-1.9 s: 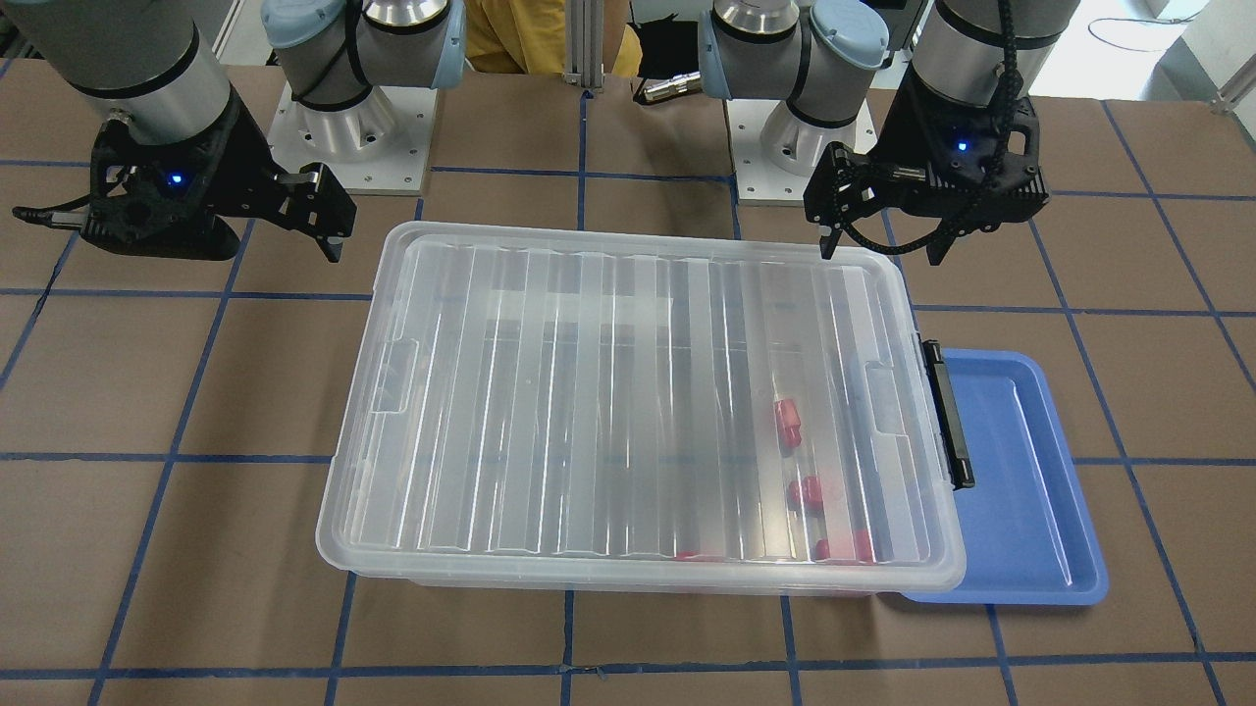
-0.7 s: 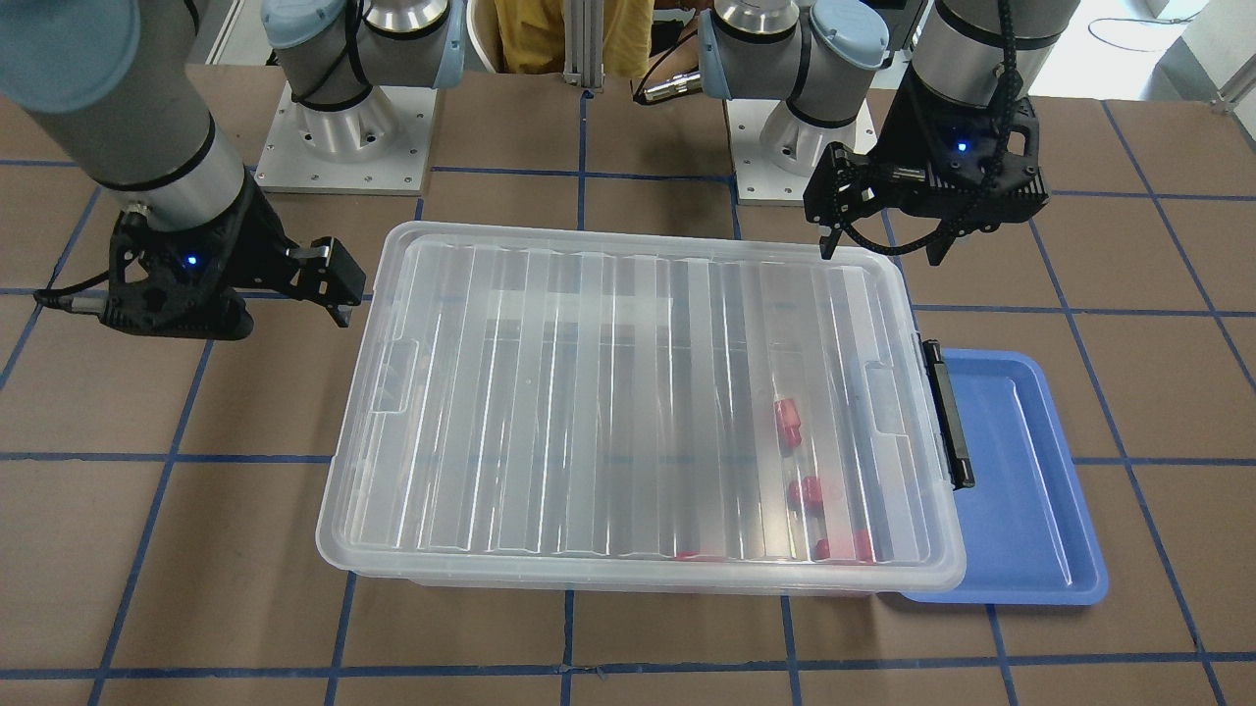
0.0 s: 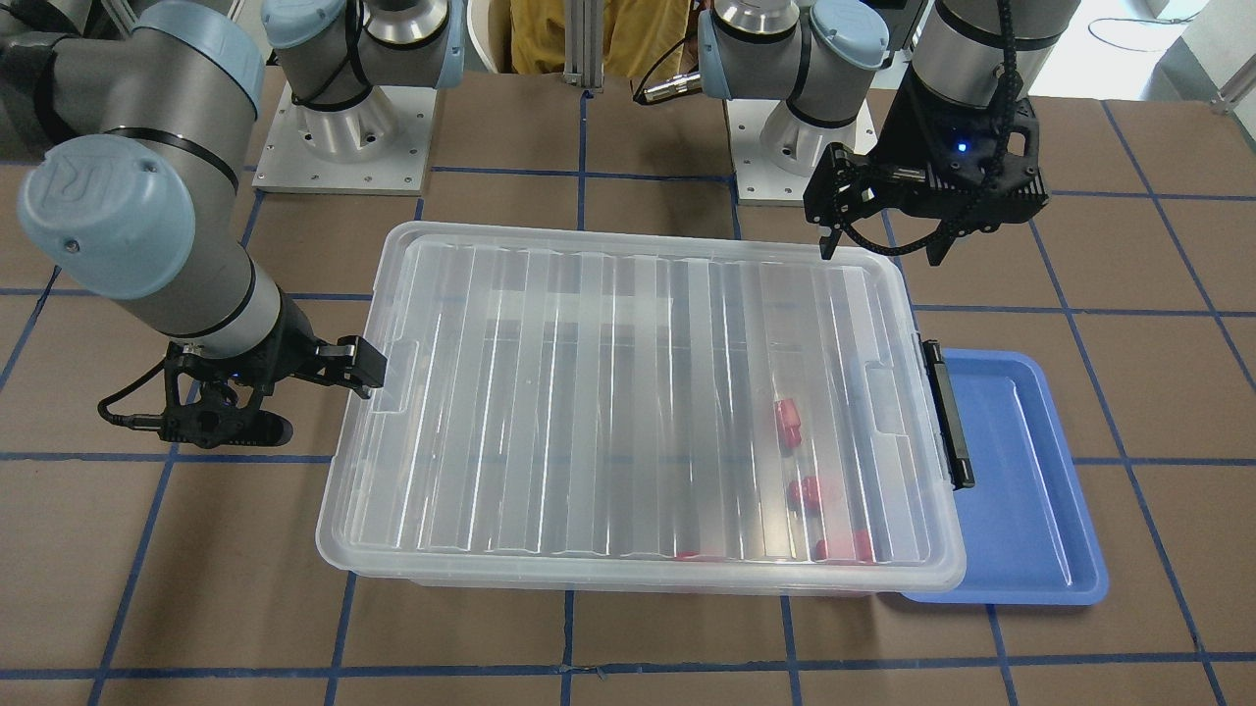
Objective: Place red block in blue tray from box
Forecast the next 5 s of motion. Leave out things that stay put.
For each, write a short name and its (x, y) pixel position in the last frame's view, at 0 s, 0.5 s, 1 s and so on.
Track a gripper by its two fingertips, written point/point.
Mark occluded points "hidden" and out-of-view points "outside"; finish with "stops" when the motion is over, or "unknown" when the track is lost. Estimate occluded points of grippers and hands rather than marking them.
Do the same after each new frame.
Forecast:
clear plastic box lid: (642, 400) (641, 400) (638, 400) (602, 400) (565, 400) (526, 400) (494, 399) (477, 398) (469, 397) stops
robot's right gripper: (364, 389)/(274, 385) (369, 398)/(282, 394) (364, 403)/(277, 399) (336, 409)/(249, 402) (289, 414)/(202, 405) (247, 413)/(159, 405) (216, 412)/(127, 405) (192, 409)/(102, 405) (180, 406)/(88, 402) (175, 403)/(82, 399) (162, 358)/(61, 352)

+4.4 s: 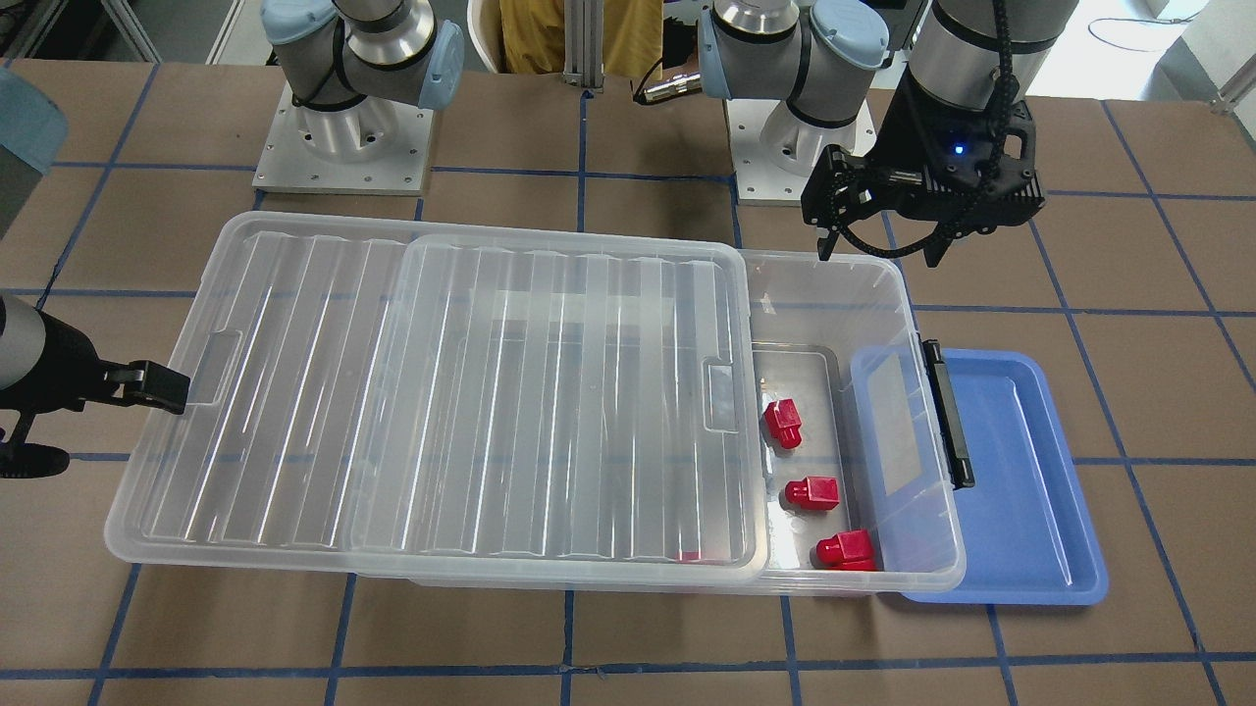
robot's left gripper: (923, 261)/(825, 255) (919, 264)/(822, 258) (888, 324)/(801, 319) (869, 374)/(791, 371) (853, 389)/(779, 386) (839, 394)/(769, 391) (828, 395)/(760, 393) (822, 402)/(756, 401) (818, 407)/(753, 408) (818, 413)/(758, 415) (794, 418)/(770, 419)
robot's right gripper: (176, 403)/(83, 399) (163, 370)/(63, 365) (158, 284)/(52, 273) (230, 277)/(126, 268) (235, 271)/(130, 261) stops

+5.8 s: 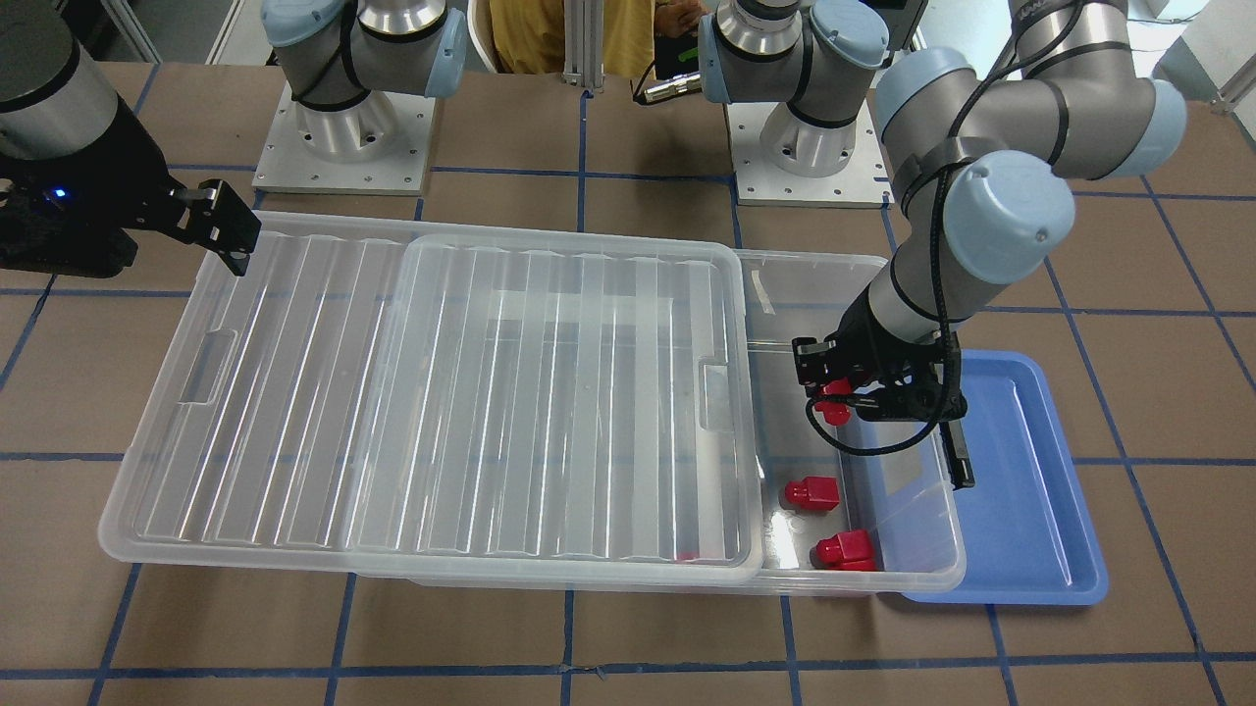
clear plastic box lid: (455, 396) (455, 396) (455, 396) (455, 396) (455, 396) (455, 396) (461, 396) (490, 398) (535, 399) (585, 400) (622, 400)
red block: (834, 402) (926, 384) (953, 407) (971, 434) (990, 461) (985, 466) stops
robot's left gripper: (836, 392)/(808, 392) (922, 378)/(889, 376) (1065, 388)/(1034, 385) (1049, 449)/(1022, 445) (1001, 456)/(977, 452) (1000, 456)/(968, 451) (1057, 440)/(987, 429) (1079, 381)/(994, 373) (965, 304)/(868, 300) (905, 262)/(807, 258) (922, 249)/(823, 247)
robot's right gripper: (240, 268)/(136, 257) (240, 267)/(136, 257) (188, 276)/(82, 259) (115, 310)/(15, 294) (132, 345)/(38, 336) (151, 349)/(60, 342) (170, 347)/(82, 341) (193, 353)/(107, 349) (250, 371)/(165, 367) (304, 377)/(220, 370) (336, 376)/(252, 369)

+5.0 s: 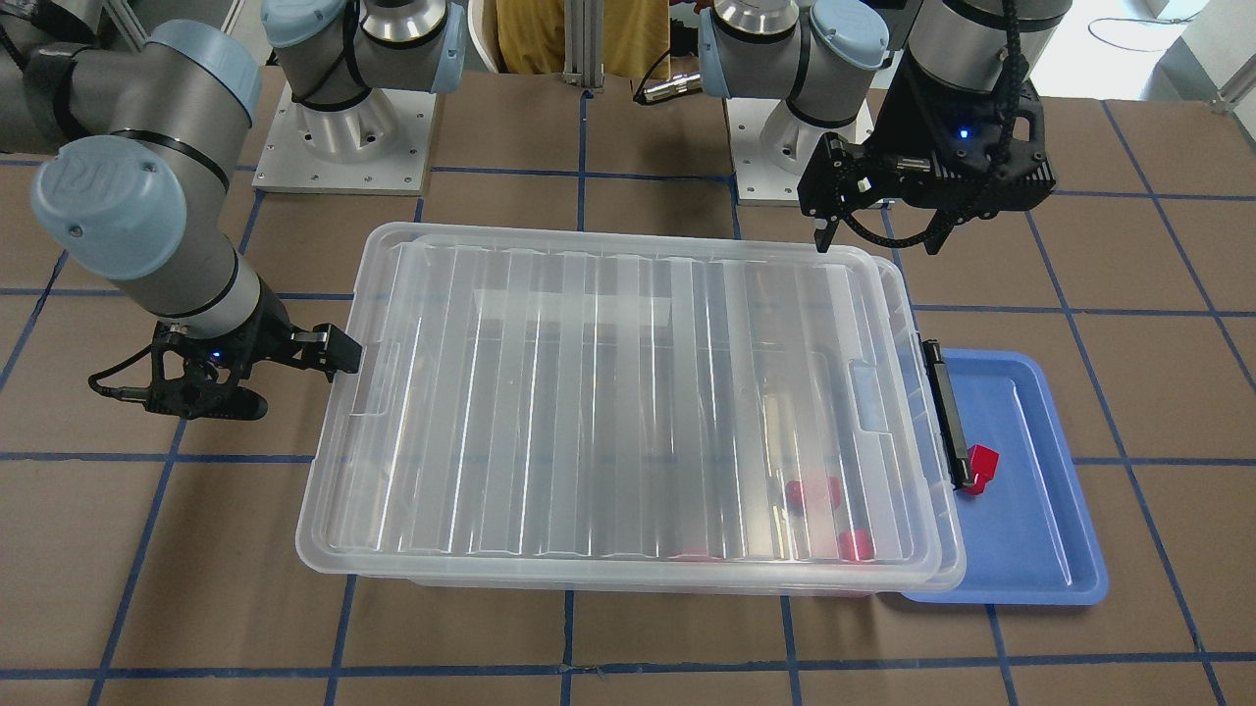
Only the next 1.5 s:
robot's right gripper: (335, 376)/(251, 369) (343, 375)/(259, 368) (323, 378)/(234, 370) (281, 294)/(176, 283)

